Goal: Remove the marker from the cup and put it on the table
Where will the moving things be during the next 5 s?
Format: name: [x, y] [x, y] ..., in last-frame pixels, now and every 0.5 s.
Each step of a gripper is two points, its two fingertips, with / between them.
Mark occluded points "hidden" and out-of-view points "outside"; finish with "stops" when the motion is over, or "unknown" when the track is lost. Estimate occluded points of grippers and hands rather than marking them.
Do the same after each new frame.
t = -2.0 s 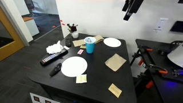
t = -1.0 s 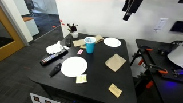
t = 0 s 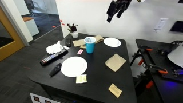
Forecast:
gripper: [117, 17]/[108, 21] [112, 23]/[101, 25] [105, 28]/[93, 28] [101, 32]/[90, 32] [101, 32]/[90, 32] [101, 33]/[91, 34] [100, 34]/[92, 35] [99, 34]/[92, 35] [98, 37]/[92, 38] [97, 37]/[91, 38] [95, 38]/[90, 39]

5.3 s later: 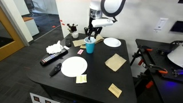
black and white marker: [90, 45] [90, 45] [90, 45] [90, 45] [90, 45] [90, 45] [90, 44] [89, 40] [88, 32] [89, 29] [94, 32]
gripper: [95, 38]/[89, 39] [93, 40]/[88, 41] [92, 41]/[87, 42] [91, 41]/[86, 43] [90, 41]/[86, 42] [89, 42]/[87, 42] [88, 41]/[87, 41] [88, 36]/[87, 37] [88, 27]/[87, 27] [86, 17]/[84, 18] [89, 21]/[88, 21]

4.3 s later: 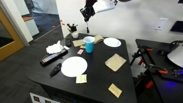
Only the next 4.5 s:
black and white marker: [87, 27] [92, 31] [97, 34] [102, 42] [108, 53] [111, 62] [109, 68] [105, 72] stops
gripper: [86, 20]/[85, 21] [87, 18]/[86, 19] [93, 24]/[92, 25] [101, 33]/[100, 33] [105, 46]/[104, 47] [107, 54]/[106, 55] [105, 61]/[104, 61] [104, 64]/[102, 66] [104, 61]/[98, 66] [101, 54]/[93, 59]

